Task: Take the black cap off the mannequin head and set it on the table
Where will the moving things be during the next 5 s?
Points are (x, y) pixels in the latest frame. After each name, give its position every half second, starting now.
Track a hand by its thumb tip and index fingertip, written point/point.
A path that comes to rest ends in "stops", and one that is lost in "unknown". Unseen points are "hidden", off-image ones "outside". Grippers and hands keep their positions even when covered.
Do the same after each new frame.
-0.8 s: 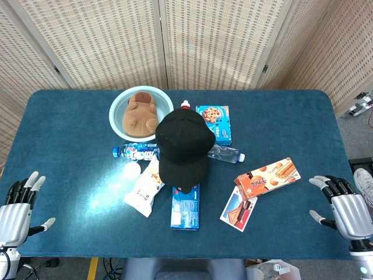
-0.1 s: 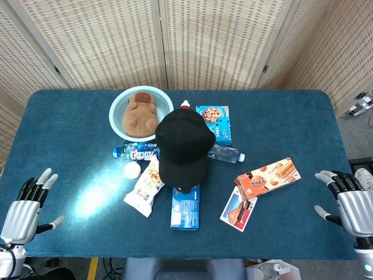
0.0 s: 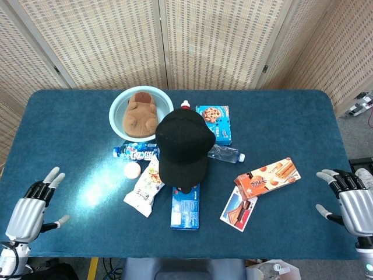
black baseball cap: (184, 147) (184, 147) (184, 147) (184, 147) (184, 147) (184, 147) (184, 145) (183, 141) (183, 135) (178, 125) (160, 111)
left robot hand: (69, 216)/(64, 174) (106, 217)/(112, 184) (143, 215)/(157, 191) (159, 205)/(171, 184) (175, 195)/(184, 178) (180, 189)/(188, 176) (179, 186)/(187, 174) (177, 178)/(185, 168) (176, 167)/(185, 157) (172, 146)/(180, 138) (157, 123)/(157, 116)
right robot hand: (316, 205)/(316, 173) (316, 206)/(317, 174) (317, 208)/(318, 176) (320, 209)/(321, 177) (322, 210)/(323, 178) (325, 210)/(326, 179) (326, 211)/(328, 179) stops

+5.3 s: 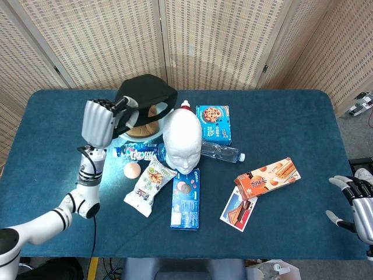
black baseball cap: (143, 103) (104, 107) (80, 125) (73, 140) (78, 153) (86, 155) (88, 156) (86, 158) (83, 160) stops
left robot hand: (138, 113)/(138, 106) (98, 118)/(98, 111) (77, 136)/(76, 130) (71, 150)/(71, 144) (77, 164)/(77, 158) (91, 174)/(94, 167) (98, 180)/(102, 172) (93, 187)/(98, 174) (88, 193)/(97, 164) (80, 200)/(87, 163) (64, 204)/(59, 163)
right robot hand: (326, 211)/(329, 180) (323, 210)/(324, 178) (319, 210)/(320, 178) (317, 209)/(318, 178) (317, 211)/(318, 179) (318, 211)/(319, 180) (319, 212)/(320, 180) (319, 212)/(320, 180) (318, 212)/(319, 180) (319, 212)/(319, 180) (316, 214)/(315, 182)

